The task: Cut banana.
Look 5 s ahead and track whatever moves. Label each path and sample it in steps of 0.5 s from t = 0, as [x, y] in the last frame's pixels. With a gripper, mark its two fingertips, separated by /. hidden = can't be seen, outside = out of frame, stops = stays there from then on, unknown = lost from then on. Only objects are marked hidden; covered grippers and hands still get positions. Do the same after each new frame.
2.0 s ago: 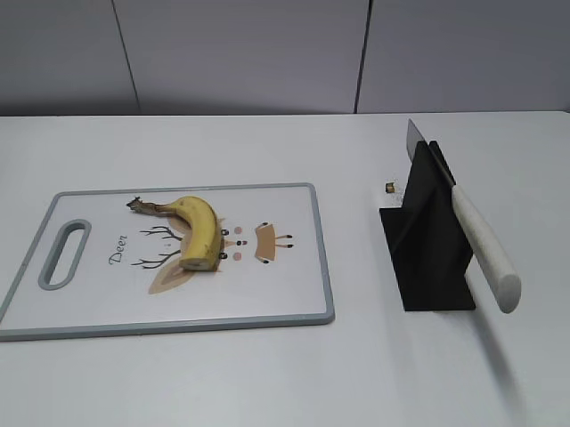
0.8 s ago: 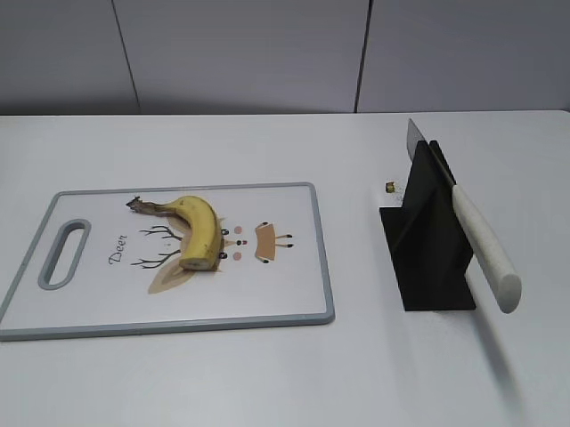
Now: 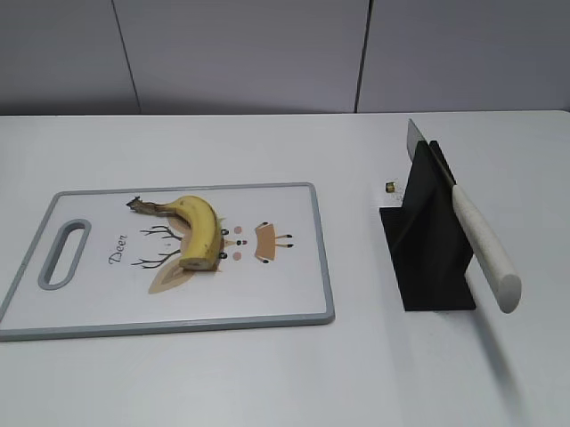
white-handled knife: [461, 208] [461, 208] [461, 208] [461, 208] [461, 208] [461, 208] [462, 208] [463, 209] [468, 183] [474, 147] [469, 112]
right gripper: outside outside [554, 262]/[568, 254] [493, 255]/[548, 245] [462, 262]/[528, 253] [453, 276]/[515, 266] [453, 279]/[513, 266] [465, 280]/[510, 265] [473, 250]/[512, 238] [480, 209]/[516, 201] [483, 170]/[515, 163]

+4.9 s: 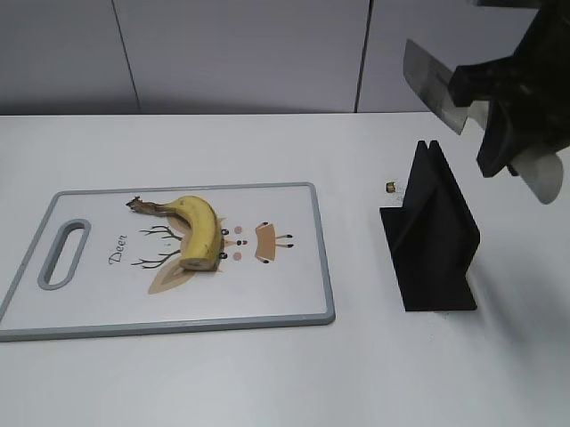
white-handled knife: [479, 117] [414, 87] [335, 101] [269, 171] [222, 182] [215, 183] [208, 185] [203, 184] [205, 182] [221, 204] [228, 218]
left gripper: outside outside outside outside [76, 178]/[77, 132] [91, 191]/[92, 154] [105, 205]/[107, 176] [102, 216]/[104, 195] [103, 215]/[106, 200] [128, 229]/[130, 218] [142, 243]/[143, 233]
right gripper: [486, 174]/[519, 169] [463, 145]/[493, 131] [421, 149]/[444, 135] [376, 189]/[394, 175] [332, 191]/[347, 177] [322, 195]/[337, 180] [312, 198]/[327, 184] [303, 199]/[318, 185] [305, 197]/[320, 183] [317, 226]/[330, 211] [321, 237]/[333, 222]

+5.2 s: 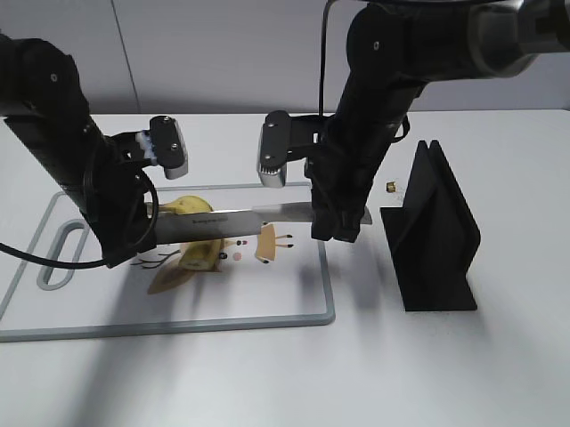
white-handled knife: [230, 223] [228, 230] [226, 240] [225, 245] [225, 238] [222, 220] [219, 198] [228, 193] [241, 194] [252, 175] [286, 160]
banana slice: [198, 261] [198, 261] [198, 260] [199, 260] [196, 254] [186, 236] [175, 216] [181, 213] [194, 217] [199, 196] [218, 172]
left gripper: [146, 248]/[148, 238] [147, 254]/[149, 244] [150, 262]/[153, 253] [151, 266]/[154, 256] [146, 259]/[149, 250] [132, 241]/[135, 232] [118, 220]/[121, 209] [114, 206]/[117, 187] [109, 189]/[106, 155] [94, 168]/[85, 127] outside
right gripper: [322, 239]/[334, 225] [320, 247]/[333, 233] [319, 259]/[331, 245] [318, 265]/[330, 250] [316, 260]/[329, 245] [315, 244]/[328, 230] [316, 225]/[330, 211] [321, 213]/[336, 199] [325, 206]/[342, 191] [332, 195]/[352, 180] [346, 194]/[372, 178]

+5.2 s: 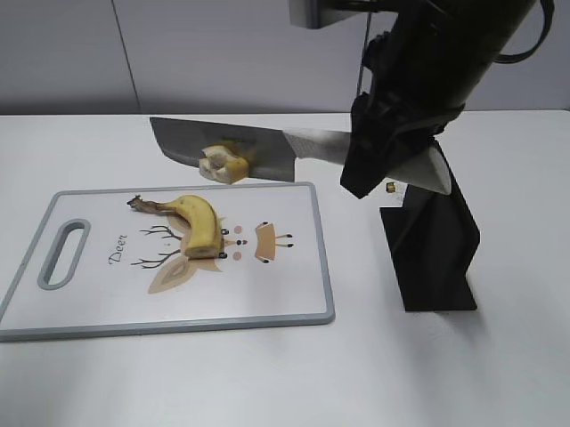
white-handled knife: [297, 155] [340, 155] [422, 141] [502, 122] [524, 130] [487, 164] [479, 186] [470, 209] [464, 208] [462, 201] [461, 202]
banana slice: [224, 165] [255, 142] [345, 122] [433, 100] [464, 102] [437, 129] [435, 146] [435, 155] [433, 152] stops
right gripper: [351, 193]/[379, 177] [377, 202]/[417, 182] [462, 212]/[503, 191] [536, 209]/[560, 188] [541, 207]/[559, 191] [490, 222]/[534, 214] [477, 246]/[520, 238] [468, 268]/[511, 260] [462, 265]/[505, 256] [459, 257]/[503, 249] [447, 256]/[515, 249]

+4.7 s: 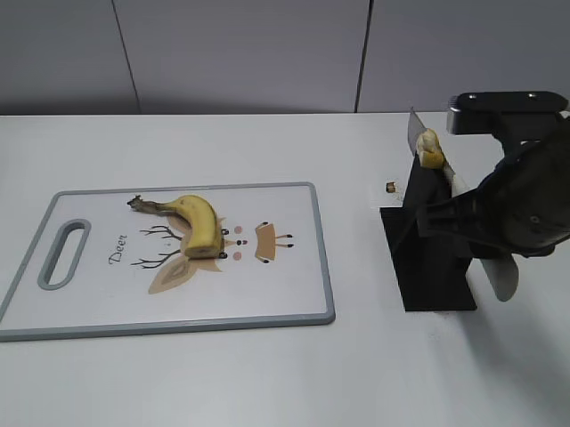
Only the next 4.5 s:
right gripper: [458, 256]/[502, 248] [441, 254]/[524, 248] [477, 211]/[541, 223] outside outside outside outside outside outside outside

